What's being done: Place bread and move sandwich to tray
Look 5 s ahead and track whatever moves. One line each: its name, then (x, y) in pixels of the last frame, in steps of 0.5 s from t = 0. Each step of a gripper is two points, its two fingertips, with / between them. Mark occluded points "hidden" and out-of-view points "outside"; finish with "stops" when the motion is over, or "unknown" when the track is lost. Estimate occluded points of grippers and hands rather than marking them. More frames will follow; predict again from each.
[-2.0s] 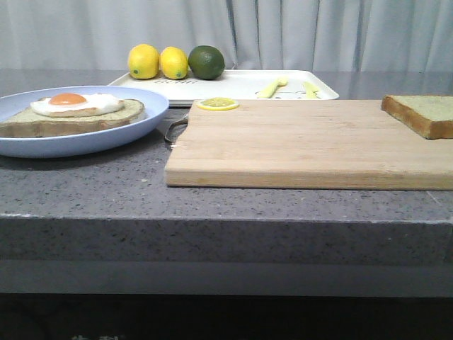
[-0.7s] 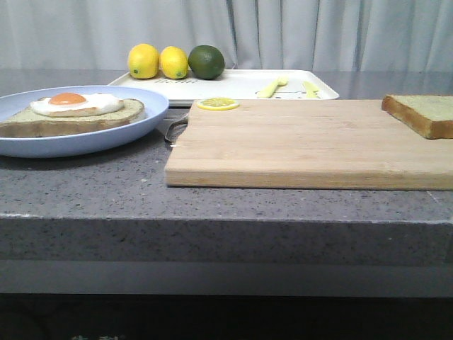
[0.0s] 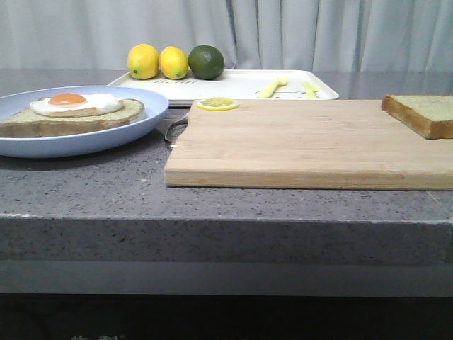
plain bread slice: (432, 115) (432, 115) (432, 115) (432, 115) (432, 115) (432, 115) (432, 115) (427, 114) (420, 104) (421, 82) (282, 6)

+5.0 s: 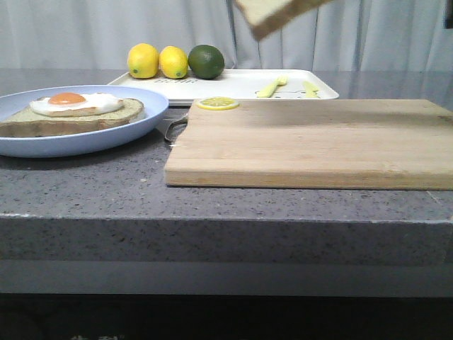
plain bread slice: (287, 6) (82, 14) (55, 52) (57, 74) (64, 78) (79, 90) stops
right gripper: outside outside (89, 14)/(106, 25) (87, 36)/(105, 51) (87, 33)/(115, 57) outside outside outside outside outside outside

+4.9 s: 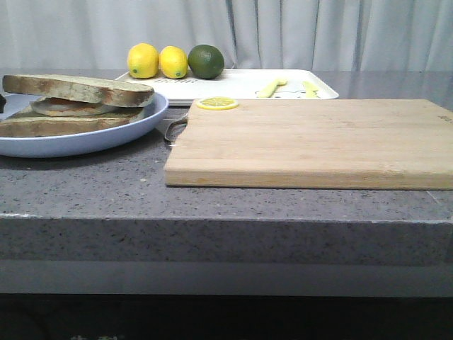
plain bread slice: (79, 90) (79, 90) (92, 80) (135, 36) (159, 39) (173, 55) (178, 61) stops
light blue plate: (69, 121) (69, 121) (78, 110) (118, 63) (145, 63) (159, 76) (164, 82) stops
bread slice with fried egg: (71, 116) (72, 116) (80, 106) (123, 61) (150, 62) (163, 73) (168, 78) stops
left gripper: (4, 105)/(0, 131) (1, 118)/(0, 129) (8, 92)/(2, 103) (57, 45)/(48, 54) (90, 55)/(82, 61) (110, 62)/(95, 72) (109, 26)/(84, 43) outside outside outside outside

